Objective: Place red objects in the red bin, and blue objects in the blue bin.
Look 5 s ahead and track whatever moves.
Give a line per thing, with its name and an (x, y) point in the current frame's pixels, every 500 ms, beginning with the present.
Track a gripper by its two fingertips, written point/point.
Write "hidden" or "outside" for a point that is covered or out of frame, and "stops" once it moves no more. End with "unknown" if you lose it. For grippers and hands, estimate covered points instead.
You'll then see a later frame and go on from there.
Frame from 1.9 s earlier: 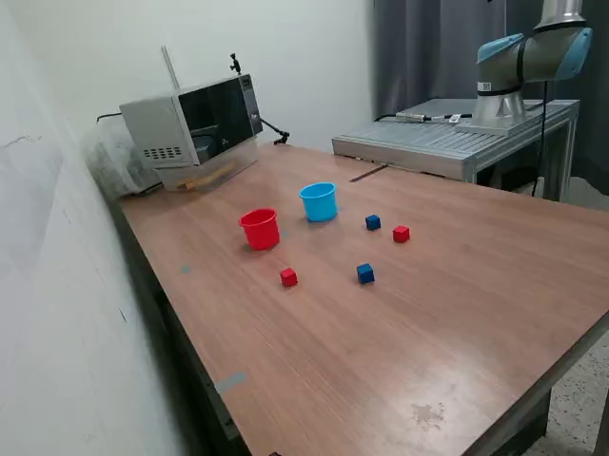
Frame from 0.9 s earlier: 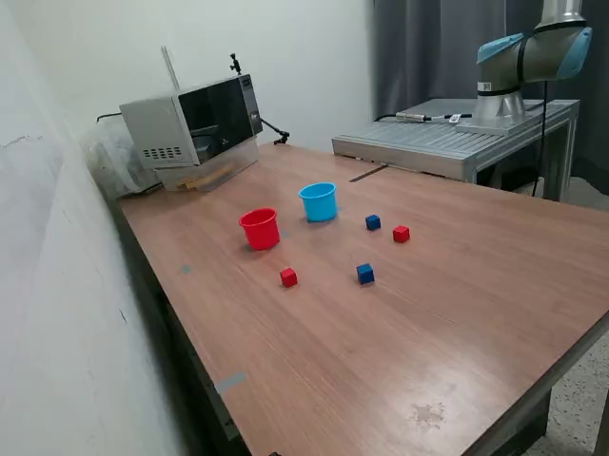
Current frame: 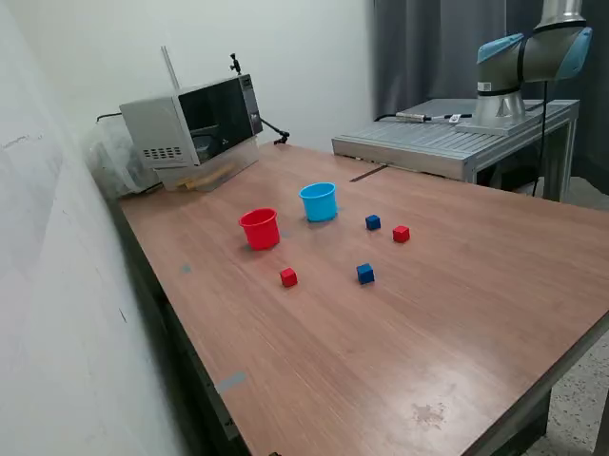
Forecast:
gripper: outside outside outside outside outside outside outside (406, 39)/(439, 37) (364, 137)/(382, 147) (367, 164)/(383, 176) (368, 179)/(384, 192)

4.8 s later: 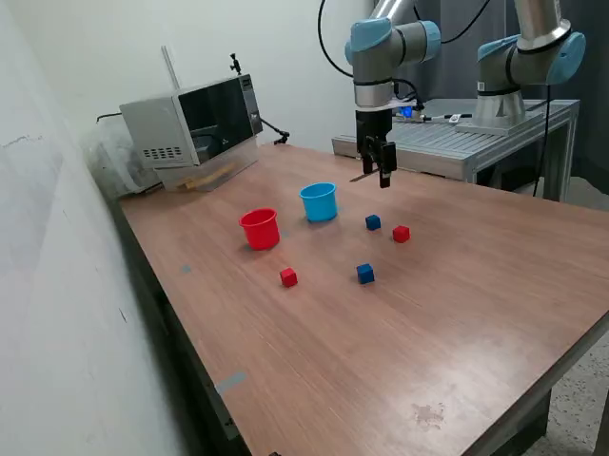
blue cube: (373, 222) (373, 222) (373, 222) (373, 222) (372, 224) (368, 215) (364, 184) (339, 174) (325, 176) hidden hidden
gripper: (369, 174)/(385, 187) (369, 188)/(385, 202) (369, 203)/(386, 218) (372, 210)/(389, 225) (379, 226)/(379, 226) (375, 223)/(375, 223) (372, 183)/(372, 183) (344, 177)/(344, 177) (330, 179)/(330, 179) (325, 169)/(334, 180) (333, 136)/(347, 143)

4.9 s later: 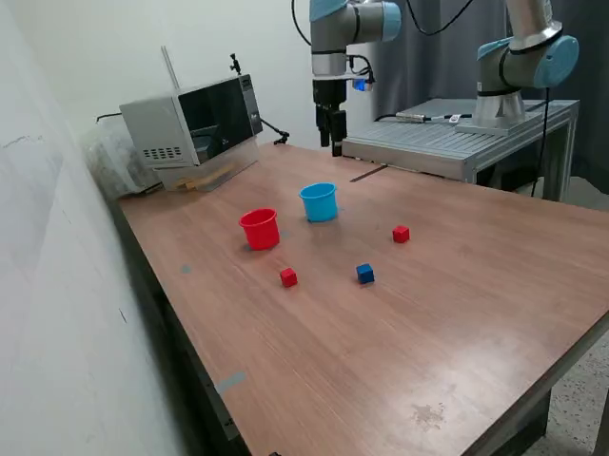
blue cube: (365, 274) (365, 274) (365, 274) (365, 274) (365, 274) (365, 274) (365, 274) (365, 272) (354, 225) (339, 177) (333, 176)
gripper: (326, 148)/(337, 156) (374, 89)/(403, 91) (410, 72)/(445, 69) (392, 143)/(424, 148) (370, 234)/(394, 254) (359, 251)/(379, 273) (352, 255)/(369, 278) (361, 272)/(361, 272) (354, 217)/(354, 217) (326, 174)/(326, 174) (310, 171)/(310, 171)

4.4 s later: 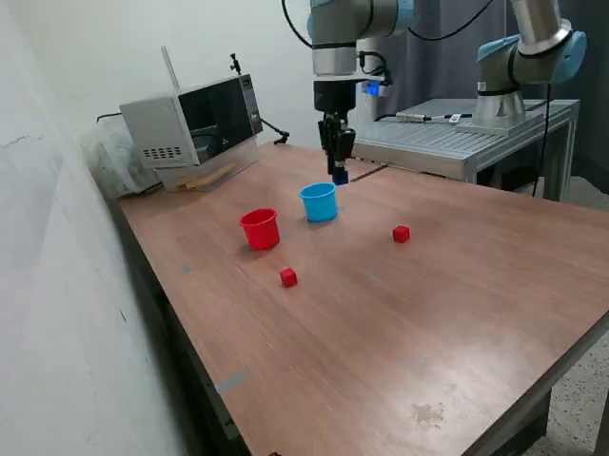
blue cube: (341, 178) (335, 176) (328, 175) (324, 176) hidden hidden hidden hidden hidden hidden hidden
gripper: (336, 177)/(336, 177) (309, 170)/(309, 170) (319, 174)/(319, 174) (320, 174)/(320, 174) (316, 158)/(321, 170) (339, 121)/(356, 129) (400, 88)/(436, 90) (410, 118)/(450, 119) (404, 180)/(442, 185) (403, 210)/(439, 218) (391, 223)/(425, 232)

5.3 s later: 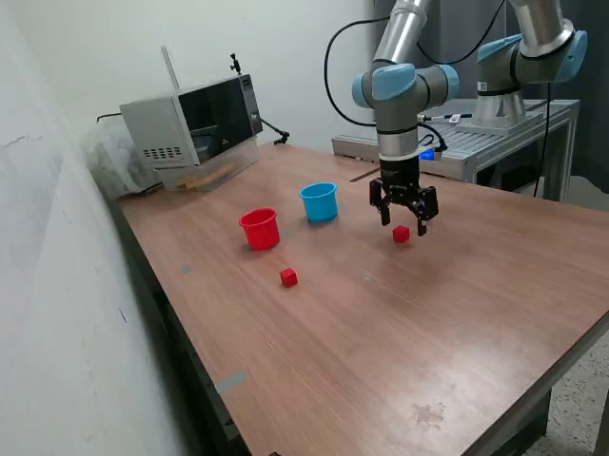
red cube: (401, 234) (399, 233) (398, 231) (385, 217) (354, 182) (336, 161) hidden hidden hidden hidden hidden
gripper: (389, 226)/(422, 235) (385, 227)/(417, 237) (394, 236)/(394, 236) (391, 222)/(391, 222) (375, 177)/(375, 177) (291, 166)/(291, 166) (250, 190)/(250, 190) (252, 199)/(252, 199) (248, 187)/(258, 200) (265, 152)/(282, 162) (307, 91)/(337, 95)

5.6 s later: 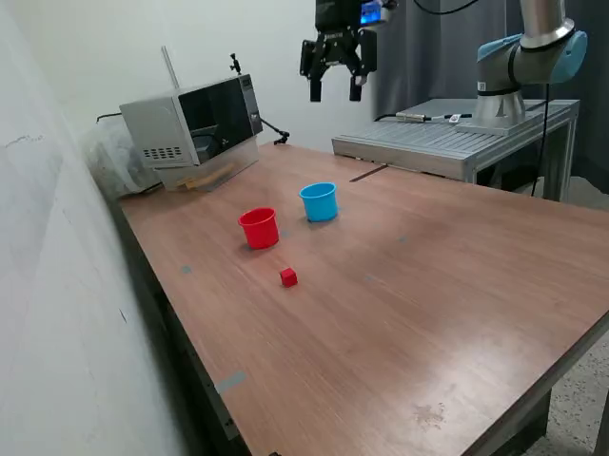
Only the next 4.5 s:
red cube: (288, 277) (288, 277) (288, 277) (288, 277) (288, 277) (288, 277) (288, 277) (286, 242) (269, 202) (256, 194)
gripper: (316, 105)/(353, 105) (298, 197)/(328, 205) (286, 231)/(310, 244) (284, 252)/(305, 267) (278, 260)/(299, 277) (275, 266)/(294, 283) (284, 280)/(284, 280) (281, 249)/(281, 249) (269, 201)/(269, 201) (250, 196)/(250, 196)

